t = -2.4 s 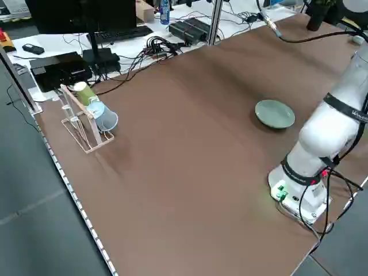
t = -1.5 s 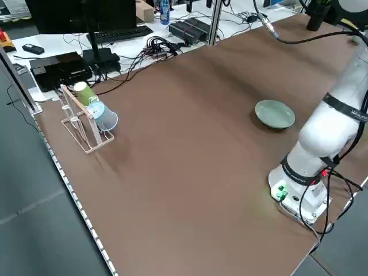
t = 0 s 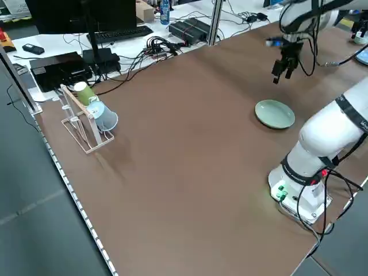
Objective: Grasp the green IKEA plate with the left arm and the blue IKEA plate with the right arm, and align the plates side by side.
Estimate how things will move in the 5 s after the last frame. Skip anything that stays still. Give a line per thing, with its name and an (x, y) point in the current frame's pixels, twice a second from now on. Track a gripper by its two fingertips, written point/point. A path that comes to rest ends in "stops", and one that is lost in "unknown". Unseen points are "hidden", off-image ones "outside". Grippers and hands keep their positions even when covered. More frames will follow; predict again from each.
green plate: (275, 114) (275, 114) (275, 114) (273, 111) (268, 105) (263, 99) (255, 92) (246, 86) (244, 84) (241, 82) (239, 80)
blue plate: (367, 56) hidden hidden hidden hidden (366, 56) (364, 55) (361, 55) (358, 55) (354, 55) (350, 55)
left gripper: (275, 83)/(287, 78) (275, 97)/(286, 92) (274, 107)/(282, 103) (269, 107)/(273, 104) (259, 102)/(262, 100) (248, 97)/(251, 95) (238, 91)/(241, 89) (231, 84)/(233, 82) (230, 82)/(233, 80) (230, 79)/(232, 78) (230, 77)/(233, 76)
right gripper: (352, 39)/(362, 37) (354, 46)/(362, 45) (355, 52)/(362, 51) (355, 54)/(360, 54) (355, 54)/(359, 54) (355, 54)/(358, 54) (353, 54)/(355, 54) (349, 53)/(351, 54) (345, 53)/(348, 54) (342, 53)/(344, 54) (338, 54)/(340, 55)

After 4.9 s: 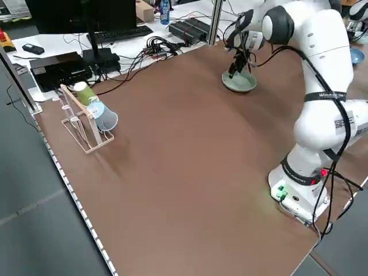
green plate: (239, 81) (239, 79) (240, 77) (241, 76) (242, 75) (248, 75) (255, 75) (258, 75) stops
blue plate: (351, 55) (346, 56) hidden hidden hidden hidden (316, 60) (314, 61) (312, 61) stops
left gripper: (230, 77)/(232, 76) (232, 76)/(234, 75) (235, 76)/(237, 75) (239, 76)/(241, 75) (243, 76)/(246, 75) (251, 79)/(253, 78) (258, 81)/(260, 80) (263, 81)/(266, 81) (267, 81)/(270, 81) (270, 81)/(274, 80) (274, 81)/(279, 80)
right gripper: (339, 53)/(342, 55) (334, 54)/(336, 55) (328, 55)/(330, 56) (322, 55)/(324, 57) (316, 56)/(319, 58) (310, 57)/(313, 59) (305, 58)/(308, 60) (300, 59)/(304, 61) (298, 59)/(302, 62) stops

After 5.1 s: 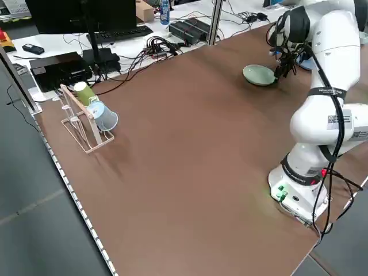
blue plate: (309, 62) (308, 62) (306, 62) (304, 62) (303, 63) (301, 63) (300, 63) (299, 63) (297, 62) (293, 62) (291, 62)
left gripper: (275, 81)/(279, 80) (273, 80)/(279, 76) (268, 66)/(275, 63) (263, 53)/(271, 50) outside outside outside outside (204, 8)/(224, 4) (204, 10)/(223, 6) (203, 11)/(223, 7)
right gripper: (295, 60)/(298, 62) (294, 60)/(297, 62) (291, 59)/(295, 62) (288, 59)/(292, 62) (286, 59)/(291, 63) (284, 59)/(290, 63) (283, 59)/(288, 63) (282, 59)/(286, 63) (280, 59)/(285, 63) (278, 60)/(283, 64) (276, 60)/(282, 64)

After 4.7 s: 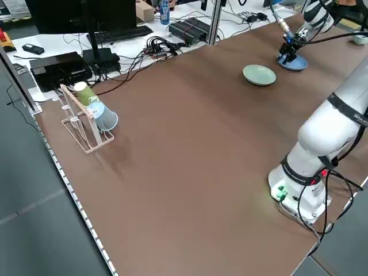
blue plate: (292, 62) (291, 62) (289, 62) (288, 62) (287, 63) (285, 64) (283, 64) (282, 65) stops
right gripper: (277, 60)/(283, 64) (276, 59)/(281, 64) (274, 59)/(279, 63) (273, 59)/(278, 63) (271, 59)/(276, 64) (269, 59)/(275, 64) (268, 59)/(273, 65) (267, 59)/(272, 65) stops

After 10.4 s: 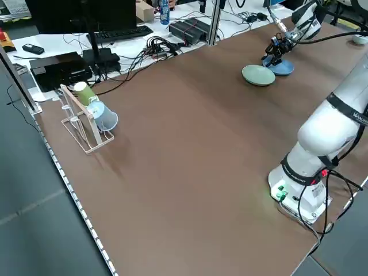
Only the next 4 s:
right gripper: (262, 59)/(267, 66) (262, 56)/(266, 65) (264, 45)/(267, 53) outside outside outside outside outside outside

